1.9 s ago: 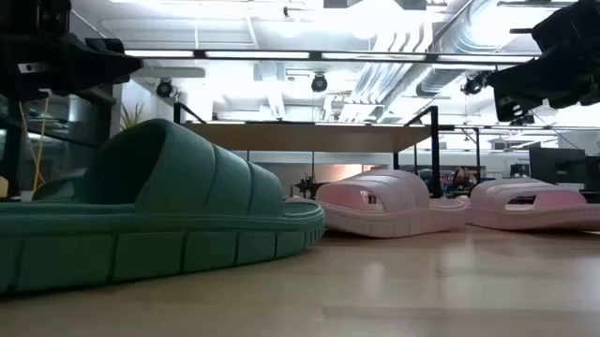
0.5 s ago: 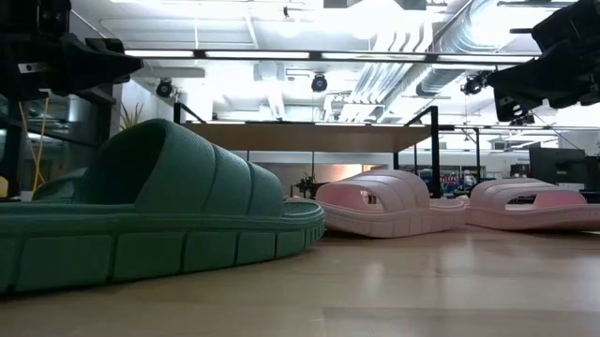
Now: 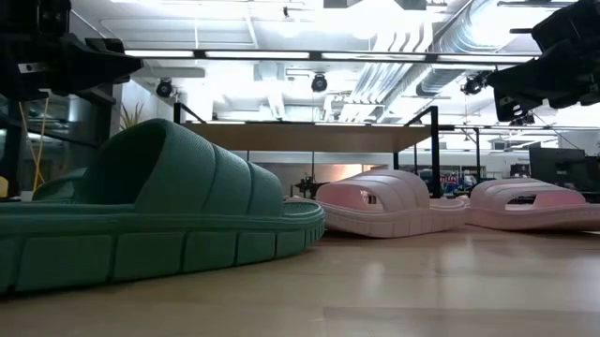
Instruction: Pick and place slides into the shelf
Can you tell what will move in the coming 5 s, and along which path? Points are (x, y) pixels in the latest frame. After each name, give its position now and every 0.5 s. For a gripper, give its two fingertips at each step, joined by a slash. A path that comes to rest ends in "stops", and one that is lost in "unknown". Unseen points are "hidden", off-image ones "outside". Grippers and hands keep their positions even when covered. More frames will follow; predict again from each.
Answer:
robot's left gripper: (144, 67)/(144, 67) (144, 67)/(144, 67) (143, 66)/(143, 66) (144, 57)/(143, 57) (144, 58)/(143, 58) (149, 63)/(149, 63) outside outside outside outside (153, 44)/(153, 44)
robot's right gripper: (491, 82)/(491, 82) (491, 82)/(491, 82) (491, 82)/(491, 82) (490, 69)/(490, 69) (468, 73)/(467, 73) outside outside outside outside outside outside

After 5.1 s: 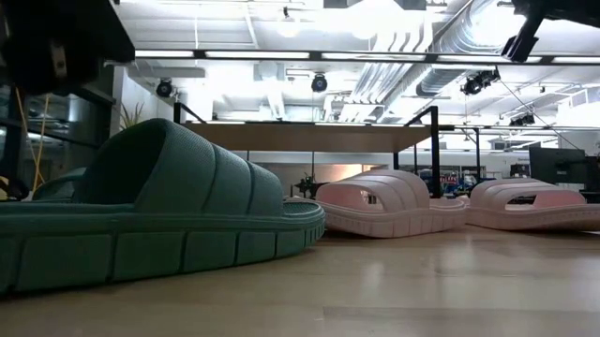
green slide sandal: (155, 213) (155, 213) (155, 213) (155, 213) (155, 213) (155, 213) (155, 213) (155, 213) (155, 213) (159, 212) (172, 212)
robot's left gripper: (151, 67)/(151, 67) (123, 93)/(123, 93) outside outside (185, 60)/(185, 60) (138, 42)/(137, 42) (178, 90)/(129, 100) (185, 164)/(124, 191) (205, 145)/(174, 162) (213, 139)/(189, 154) (232, 152)/(213, 164)
robot's right gripper: outside outside outside (472, 8)/(472, 8) (471, 17)/(471, 17) (471, 23)/(471, 23) (476, 6)/(476, 6) stops

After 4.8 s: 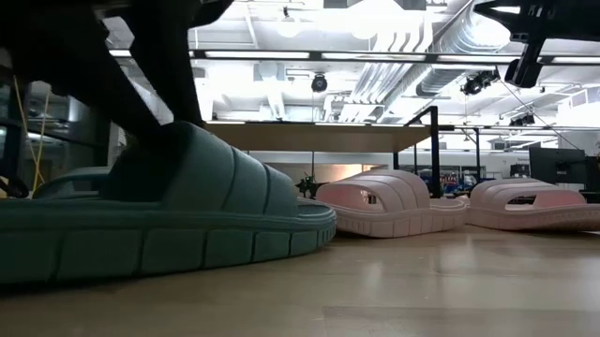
green slide sandal: (169, 212) (177, 212) (177, 212) (161, 176) (183, 42) (269, 7) (255, 21) (253, 54) (234, 43) (242, 61) (250, 80)
robot's left gripper: (225, 150)/(203, 164) (229, 156)/(219, 163) (220, 161)/(217, 163) (212, 124)/(211, 125) outside outside outside (274, 45)/(274, 45) (251, 37)/(251, 37) (257, 55)/(257, 55) (260, 69)/(260, 69)
robot's right gripper: (474, 9)/(474, 9) (474, 9)/(474, 9) (474, 9)/(474, 9) (474, 9)/(474, 9) (474, 9)/(474, 9) (474, 9)/(474, 9) (474, 8)/(474, 9) outside outside outside (467, 0)/(467, 0)

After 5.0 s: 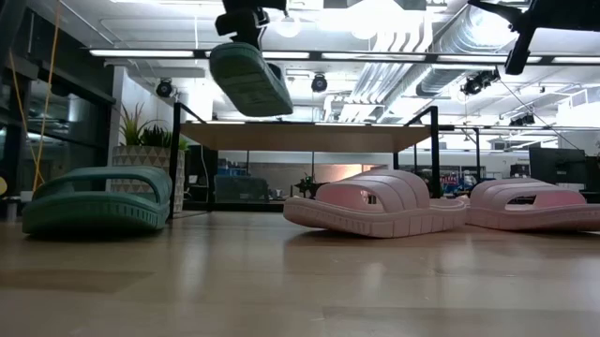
green slide sandal: (250, 80) (240, 87) (229, 94) (223, 99) (222, 103) (214, 109) stops
robot's left gripper: (260, 69)/(260, 69) (245, 83)/(245, 83) (237, 86)/(237, 86) (233, 87)/(233, 87) (232, 89)/(232, 89) (223, 109)/(223, 109) (226, 102)/(226, 102) (226, 101)/(225, 103) (227, 100)/(224, 104) (223, 101)/(220, 105) (223, 93)/(219, 97)

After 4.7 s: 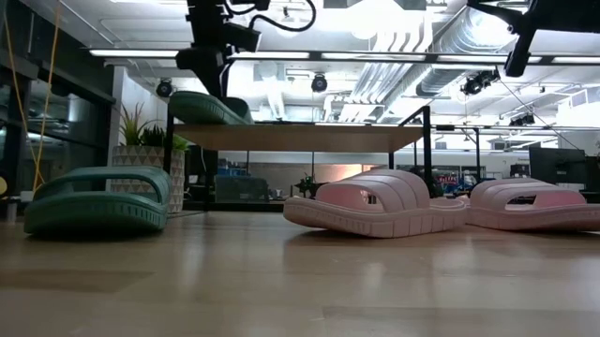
robot's left gripper: (222, 99)/(219, 103) (225, 87)/(221, 91) (191, 55)/(183, 52) (117, 19)/(104, 6) (98, 90)/(85, 78) (99, 138)/(86, 130) (123, 153)/(113, 146) (116, 179)/(104, 173) (110, 182)/(96, 175) (105, 177)/(99, 173) (112, 169)/(112, 168)

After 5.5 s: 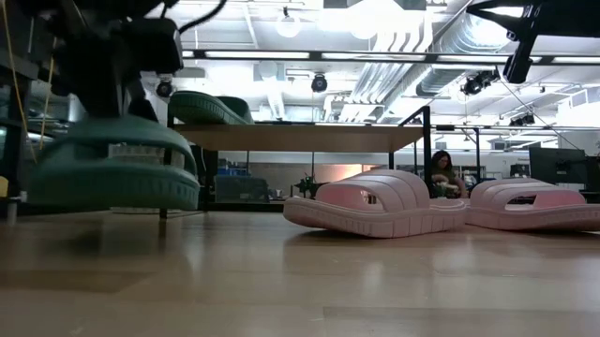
green slide sandal: (113, 168) (196, 69) (248, 11) (266, 8) (277, 23) (270, 38) (283, 59) (291, 82) (302, 100) (312, 110) (314, 113)
robot's left gripper: (126, 128)/(126, 128) (169, 21)/(169, 21) outside outside outside (289, 11)/(289, 11) (299, 33)/(299, 33) (308, 55)/(308, 55) (316, 72)/(316, 72) (317, 81)/(326, 75) (324, 63)/(334, 56)
robot's right gripper: (465, 9)/(465, 9) (466, 7)/(466, 7) outside outside outside outside stops

